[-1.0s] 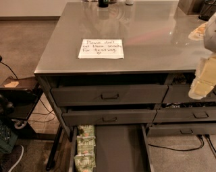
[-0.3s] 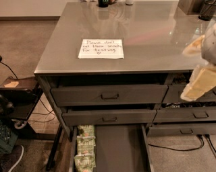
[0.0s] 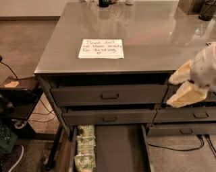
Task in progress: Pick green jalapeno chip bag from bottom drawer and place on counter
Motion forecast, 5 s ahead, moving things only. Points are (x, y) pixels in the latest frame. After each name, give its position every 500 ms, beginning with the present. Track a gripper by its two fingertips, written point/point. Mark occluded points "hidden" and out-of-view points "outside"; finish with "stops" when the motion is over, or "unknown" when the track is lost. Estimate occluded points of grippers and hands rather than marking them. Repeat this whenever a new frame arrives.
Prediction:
robot gripper with yellow fingers: (169, 81)/(167, 102) (143, 114)/(142, 122) (133, 129)/(133, 132) (129, 137)/(129, 140) (117, 143)/(117, 147) (109, 147)/(109, 150) (107, 151)/(108, 154) (104, 155)/(105, 158) (97, 159)/(98, 163) (95, 160)/(96, 164) (90, 163)/(91, 168)

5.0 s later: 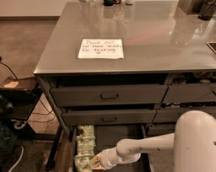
robot gripper with yellow fingers: (90, 163)/(91, 168) (86, 164)/(87, 170) (85, 164)/(85, 171) (85, 159)/(87, 171) (86, 154)/(90, 171) (86, 151)/(91, 171) (85, 152)/(88, 171) (85, 154)/(87, 171) (84, 157)/(86, 171) (83, 159)/(85, 171) (83, 162)/(83, 171)

